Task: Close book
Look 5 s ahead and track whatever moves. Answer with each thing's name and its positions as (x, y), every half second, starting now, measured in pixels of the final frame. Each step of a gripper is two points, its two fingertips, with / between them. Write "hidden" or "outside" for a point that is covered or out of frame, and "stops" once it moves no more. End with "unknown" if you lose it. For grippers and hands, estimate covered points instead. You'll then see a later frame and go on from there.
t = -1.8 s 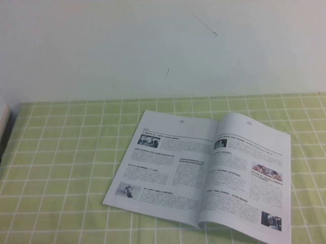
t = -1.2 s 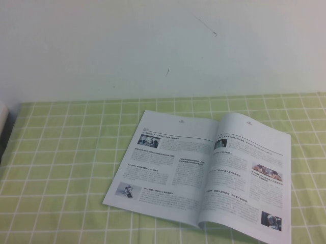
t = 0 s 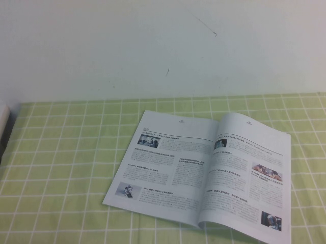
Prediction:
magazine-style book: (205, 172) (205, 172) (205, 172) (205, 172) (205, 172) (205, 172) (212, 174) (215, 175) (224, 176) (228, 176) (228, 176)
left gripper: outside outside outside outside outside (22, 212)/(10, 194) (26, 212)/(14, 194) (28, 211)/(17, 195) (45, 213)/(45, 194) (76, 173)/(77, 160) (122, 157)/(121, 150)
right gripper: outside outside outside outside (321, 179)/(302, 154) (234, 181)/(225, 164) (211, 183)/(207, 174) (219, 183)/(215, 177) (226, 189)/(222, 183) (229, 192)/(225, 186) (228, 191)/(224, 185)

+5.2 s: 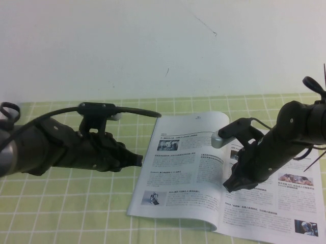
magazine-style book: (228, 176) (228, 175) (228, 175) (239, 177) (252, 179) (260, 170) (259, 167) (257, 167) (257, 167) (270, 166) (274, 162)
left gripper: (142, 164)/(142, 158) (157, 185)/(159, 180) (153, 184)/(155, 178) (172, 192)/(174, 186) (213, 213)/(215, 205) (224, 200)/(227, 187) (225, 193)/(227, 178) (205, 185)/(206, 176) (198, 177)/(200, 172) (235, 170)/(236, 164) (269, 137)/(270, 131)
right gripper: (228, 191)/(224, 185) (228, 191)/(224, 185) (228, 191)/(224, 185) (228, 190)/(224, 185) (228, 190)/(224, 184) (267, 173)/(262, 166) (304, 186)/(291, 177) (312, 191)/(297, 181) (312, 191)/(298, 180) (307, 191)/(296, 180) (304, 185)/(293, 175)

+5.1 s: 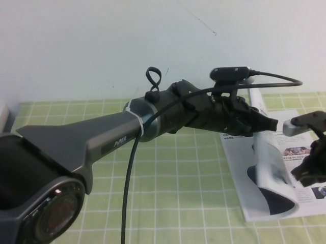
left gripper: (276, 129)/(277, 123) (267, 118)/(262, 105) (197, 107)/(180, 86) (150, 169)/(138, 130) (119, 205)/(117, 150) (114, 216)/(111, 161) (48, 239)/(41, 205) outside outside outside outside

